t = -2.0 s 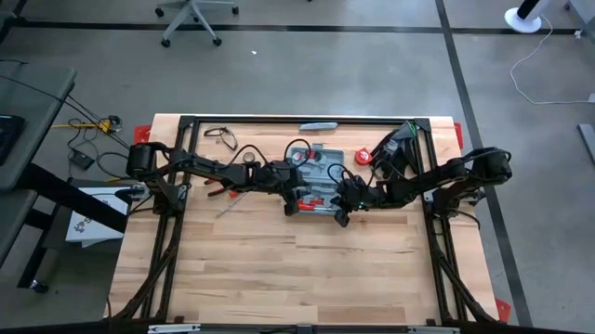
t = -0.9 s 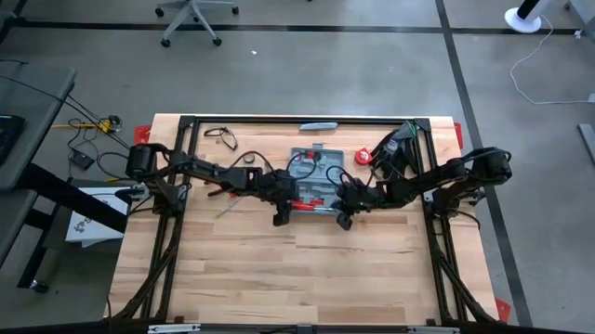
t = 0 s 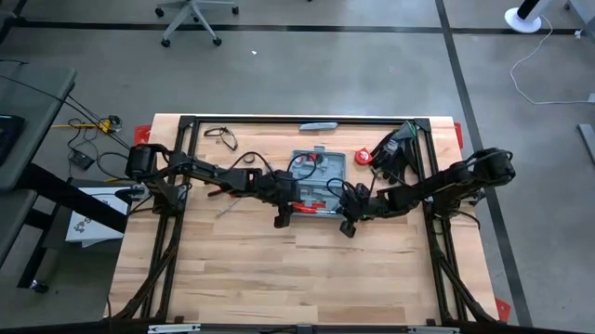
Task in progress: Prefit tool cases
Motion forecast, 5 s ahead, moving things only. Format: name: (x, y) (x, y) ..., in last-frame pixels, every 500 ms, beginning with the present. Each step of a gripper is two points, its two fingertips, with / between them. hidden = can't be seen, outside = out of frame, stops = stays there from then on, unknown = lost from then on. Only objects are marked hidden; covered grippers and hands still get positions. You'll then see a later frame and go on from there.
red-handled screwdriver: (313, 210) (310, 209) (307, 209) (307, 208) (289, 203) (253, 204) (239, 206) stops
robot's left gripper: (303, 203)/(303, 210) (301, 210)/(300, 217) (302, 202)/(300, 209) (298, 204)/(297, 211) (291, 199)/(291, 202) (248, 202)/(250, 205) (232, 211)/(239, 219) (235, 195)/(243, 203) (282, 171)/(287, 178) (289, 164)/(293, 170) (292, 163)/(296, 170)
robot's right gripper: (336, 210)/(336, 210) (335, 213)/(335, 213) (334, 214)/(334, 214) (334, 214)/(334, 214) (334, 210)/(334, 210) (334, 205)/(334, 205) (333, 203)/(333, 203) (332, 197)/(332, 197) (332, 185)/(332, 185) stops

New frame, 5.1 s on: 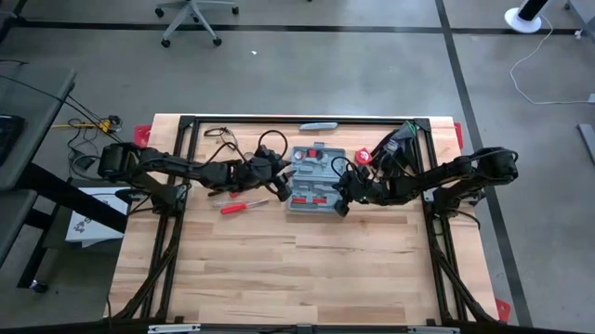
red bit holder: (298, 199) (298, 199) (298, 199) (298, 199) (298, 199) (298, 199) (297, 200) (297, 200) (292, 198) (286, 197) (276, 194)
robot's left gripper: (292, 163)/(296, 170) (294, 168)/(298, 175) (296, 172)/(299, 180) (302, 193)/(302, 201) (302, 192)/(300, 205) (299, 193)/(297, 205) (298, 197)/(297, 206) (297, 198)/(297, 203) (297, 191)/(297, 195) (286, 187)/(286, 192) (275, 187)/(274, 191)
robot's right gripper: (333, 186)/(333, 186) (332, 186)/(332, 186) (332, 189)/(332, 189) (332, 197)/(332, 197) (332, 196)/(332, 196) (332, 195)/(332, 195) (330, 198)/(330, 198) stops

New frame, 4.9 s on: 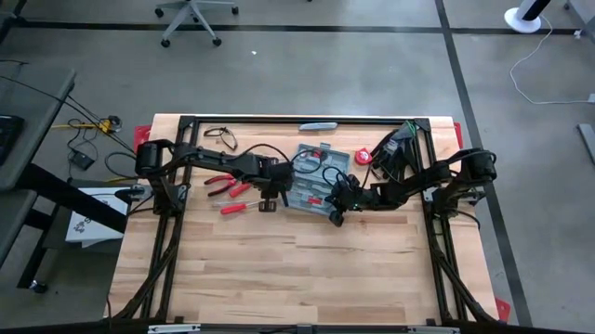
robot's left gripper: (276, 186)/(276, 191) (271, 188)/(271, 193) (271, 179)/(272, 190) (298, 187)/(297, 198) (310, 193)/(308, 203) (315, 197)/(312, 207) (312, 197)/(310, 206) (311, 202)/(311, 204) (314, 196)/(313, 198) (314, 191)/(314, 191) (303, 196)/(303, 196)
robot's right gripper: (328, 201)/(328, 201) (328, 201)/(328, 201) (328, 201)/(328, 201) (328, 201)/(328, 201) (327, 201)/(327, 201) (327, 201)/(327, 201) (327, 201)/(327, 201) (329, 200)/(329, 200) (335, 202)/(335, 202) (333, 201)/(333, 201) (324, 192)/(325, 188)

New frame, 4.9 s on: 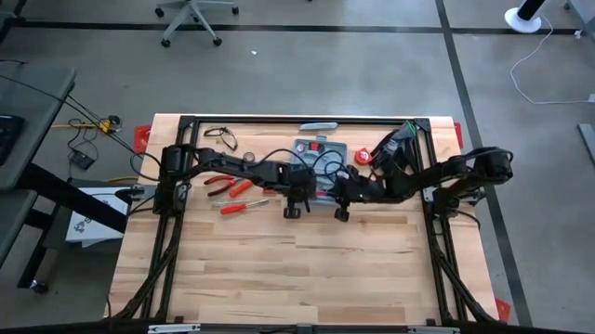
grey plastic tool case: (317, 172) (318, 172) (320, 171) (327, 170) (333, 169) (336, 168) (330, 167) (325, 170) stops
robot's left gripper: (304, 195)/(304, 195) (309, 196)/(309, 196) (312, 194)/(312, 194) (314, 195)/(314, 195) (320, 194)/(320, 194) (325, 199)/(325, 199) (323, 200)/(323, 200) (322, 203)/(322, 203) (323, 205)/(323, 205) (318, 202)/(318, 202) (319, 200)/(319, 200)
robot's right gripper: (326, 194)/(326, 192) (321, 195)/(322, 189) (322, 194)/(322, 187) (328, 198)/(329, 192) (338, 198)/(338, 191) (337, 195)/(337, 193) (340, 188)/(340, 188) (338, 188)/(338, 187) (332, 199)/(330, 192) (328, 201)/(328, 193) (327, 202)/(327, 194)

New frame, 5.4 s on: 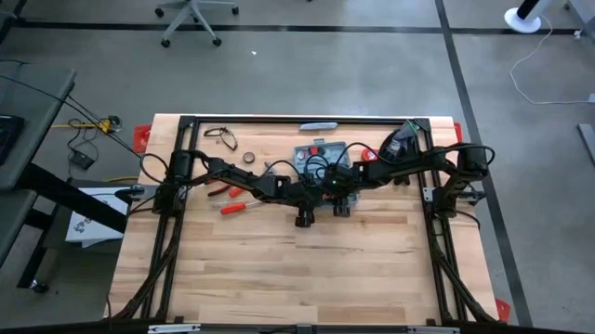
robot's left gripper: (320, 201)/(320, 201) (322, 202)/(322, 202) (323, 201)/(323, 201) (320, 200)/(320, 200) (318, 201)/(318, 201) (320, 201)/(320, 201) (319, 192)/(319, 198) (315, 190)/(315, 197) (318, 191)/(319, 198) (317, 192)/(318, 199) (315, 197)/(316, 204)
robot's right gripper: (328, 204)/(328, 195) (333, 204)/(333, 196) (334, 198)/(335, 195) (334, 194)/(334, 192) (335, 191)/(335, 190) (331, 198)/(331, 192) (329, 197)/(330, 188) (330, 201)/(330, 193) (335, 193)/(336, 188) (333, 183)/(333, 183) (340, 184)/(340, 184)

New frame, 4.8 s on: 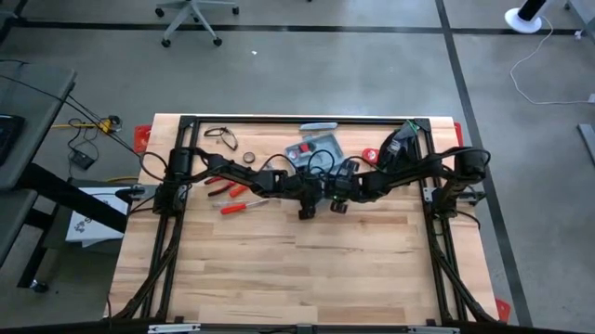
robot's left gripper: (316, 195)/(316, 202) (314, 195)/(314, 202) (326, 189)/(326, 197) (321, 185)/(320, 195) (321, 191)/(319, 201) (325, 193)/(324, 200) (323, 196)/(323, 198) (324, 194)/(324, 196) (322, 189)/(322, 189) (308, 193)/(308, 193) (322, 209)/(322, 209)
robot's right gripper: (335, 182)/(335, 182) (350, 186)/(350, 186) (346, 189)/(346, 189) (343, 191)/(343, 191) (342, 191)/(342, 191) (342, 193)/(342, 193) (342, 194)/(342, 194) (342, 194)/(342, 194) (340, 193)/(340, 193) (335, 193)/(335, 193) (335, 199)/(335, 194)

